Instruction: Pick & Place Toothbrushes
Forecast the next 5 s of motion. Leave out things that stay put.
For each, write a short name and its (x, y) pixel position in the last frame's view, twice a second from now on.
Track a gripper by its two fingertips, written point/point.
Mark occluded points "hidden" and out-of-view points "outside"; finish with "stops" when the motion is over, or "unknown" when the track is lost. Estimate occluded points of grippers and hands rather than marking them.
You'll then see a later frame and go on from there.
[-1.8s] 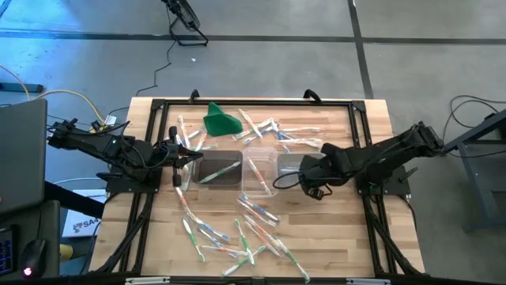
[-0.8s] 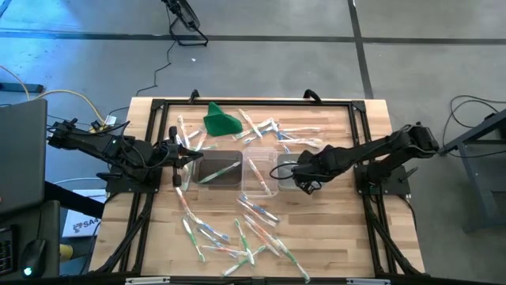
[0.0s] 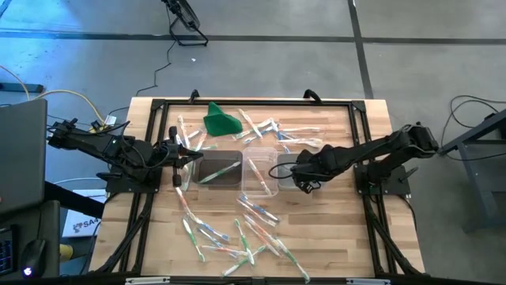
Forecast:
robot's right gripper: (311, 170)/(313, 167) (304, 179)/(304, 179) (297, 171)/(297, 171) (289, 155)/(289, 155) (294, 133)/(294, 133) (303, 123)/(303, 123) (306, 118)/(306, 118) (305, 123)/(306, 119) (303, 125)/(304, 119) (304, 129)/(304, 124) (302, 132)/(303, 127)

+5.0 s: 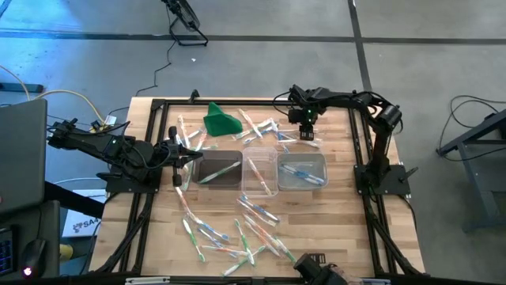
orange wrapped toothbrush: (300, 130) (300, 130) (299, 121) (299, 112) (298, 103) (282, 122) (267, 131) (256, 134) (250, 137) (249, 138) (252, 146)
robot's left gripper: (204, 154)/(204, 154) (204, 154)/(204, 154) (204, 154)/(204, 154) (204, 151)/(204, 151) (202, 138)/(202, 138) (202, 142)/(202, 142) (211, 148)/(211, 148) (224, 144)/(224, 144) (231, 138)/(231, 138) (231, 133)/(232, 141) (231, 133)/(232, 142)
robot's right gripper: (302, 132)/(303, 127) (303, 131)/(303, 129) (306, 129)/(306, 128) (308, 116)/(308, 115) (304, 112)/(304, 111) (283, 123)/(284, 122) (268, 133)/(269, 132) (259, 138)/(259, 137) (252, 143)/(252, 143) (250, 144)/(250, 143) (257, 154)/(258, 154)

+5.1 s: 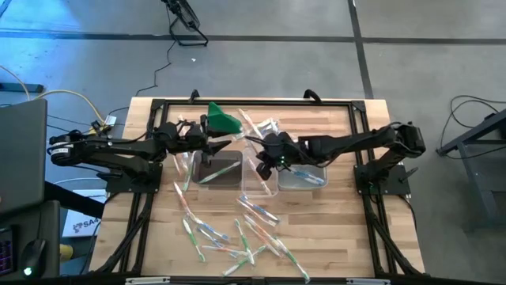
orange wrapped toothbrush: (253, 148) (256, 161) (258, 167) (259, 171) (260, 174) stops
robot's right gripper: (257, 156)/(257, 155) (259, 167)/(259, 167) (264, 175)/(264, 174) (262, 176)/(264, 174) (261, 175)/(263, 172) (262, 166)/(263, 164) (264, 152)/(265, 150) (266, 138)/(268, 136) (272, 119)/(273, 117) (271, 116)/(273, 115) (265, 121)/(266, 119)

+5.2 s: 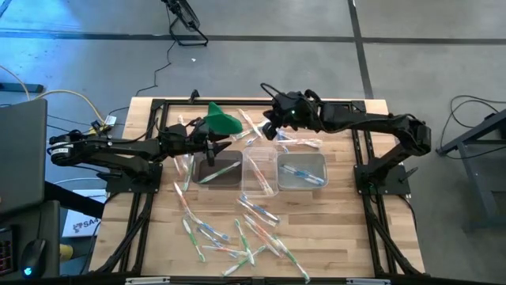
blue wrapped toothbrush: (281, 137) (281, 137) (281, 137) (281, 137) (281, 137) (284, 136) (284, 131) (291, 122) (305, 128) (310, 138) (311, 151)
orange wrapped toothbrush: (300, 142) (300, 142) (300, 142) (300, 142) (300, 142) (302, 142) (303, 140) (308, 136) (312, 133) stops
robot's right gripper: (264, 113)/(264, 113) (270, 113)/(270, 112) (271, 120)/(275, 117) (272, 128)/(276, 125) (273, 130)/(277, 127) (274, 129)/(275, 128) (269, 122)/(270, 122) (275, 99)/(276, 98) (292, 110)/(293, 109) (299, 139)/(299, 138) (294, 156)/(294, 155)

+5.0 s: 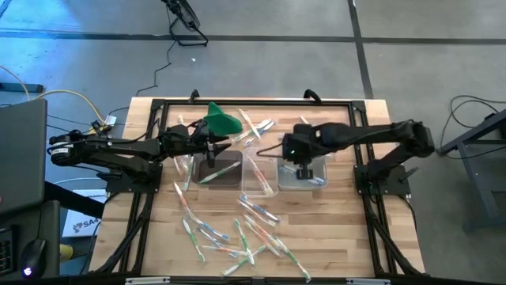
blue wrapped toothbrush: (311, 151) (310, 163) (309, 166) (305, 167) stops
robot's right gripper: (294, 156)/(294, 155) (295, 168)/(295, 167) (293, 166)/(293, 165) (291, 163)/(291, 162) (291, 166)/(291, 165) (289, 169)/(291, 165) (287, 167)/(288, 163) (292, 156)/(293, 154) (271, 142)/(271, 141) (254, 136)/(254, 135) (258, 150)/(258, 149)

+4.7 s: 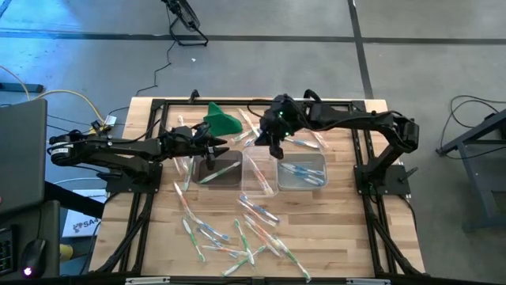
robot's right gripper: (256, 144)/(256, 143) (260, 158)/(261, 157) (266, 186)/(266, 185) (271, 209)/(272, 208) (281, 229)/(281, 229) (284, 251)/(284, 251) (293, 253)/(293, 253) (296, 253)/(299, 250) (296, 263)/(301, 258) (294, 265)/(299, 260) (296, 260)/(297, 260)

